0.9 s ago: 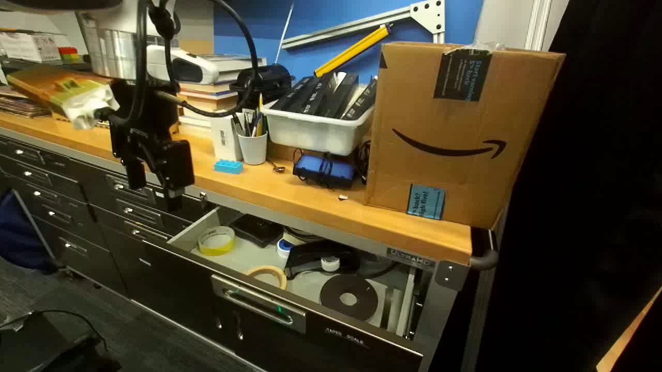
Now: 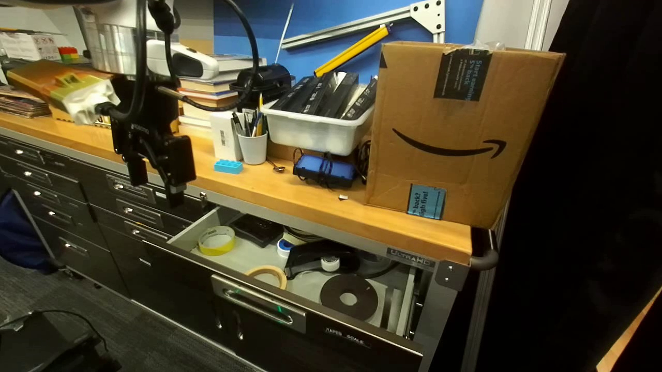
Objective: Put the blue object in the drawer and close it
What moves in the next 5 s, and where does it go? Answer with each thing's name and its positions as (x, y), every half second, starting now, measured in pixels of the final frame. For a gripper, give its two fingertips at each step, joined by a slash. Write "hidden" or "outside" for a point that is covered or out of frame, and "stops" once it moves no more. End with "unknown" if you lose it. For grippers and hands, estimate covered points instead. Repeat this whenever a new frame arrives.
blue toy brick: (229, 166) (229, 166) (229, 166) (229, 166) (229, 166) (229, 166) (229, 166) (227, 168) (222, 173) (216, 196) (223, 218)
gripper: (177, 206)/(143, 186) (179, 207)/(144, 188) (195, 182)/(162, 169) (213, 169)/(182, 158) (232, 169)/(205, 158) (247, 166)/(221, 157) (242, 170)/(215, 161) (251, 172)/(227, 166) (248, 171)/(229, 166) (231, 198)/(212, 191) (243, 230)/(226, 218)

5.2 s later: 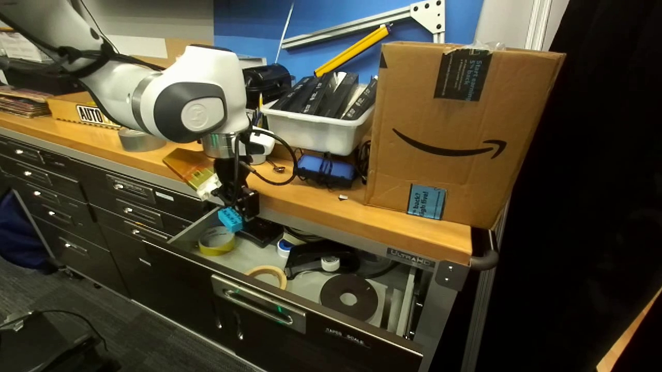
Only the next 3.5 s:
blue toy brick: (230, 219) (243, 249) (244, 251) (244, 251) hidden hidden hidden hidden
black drawer with metal handle: (298, 277) (298, 277) (298, 277) (299, 276) (312, 255) (326, 235) (329, 230) (331, 227)
gripper: (247, 227)/(232, 214) (247, 230)/(225, 213) (215, 264)/(190, 241) (192, 318)/(164, 289) (209, 315)/(187, 285) (241, 261)/(224, 237) (249, 248)/(234, 224) (218, 226)/(195, 205)

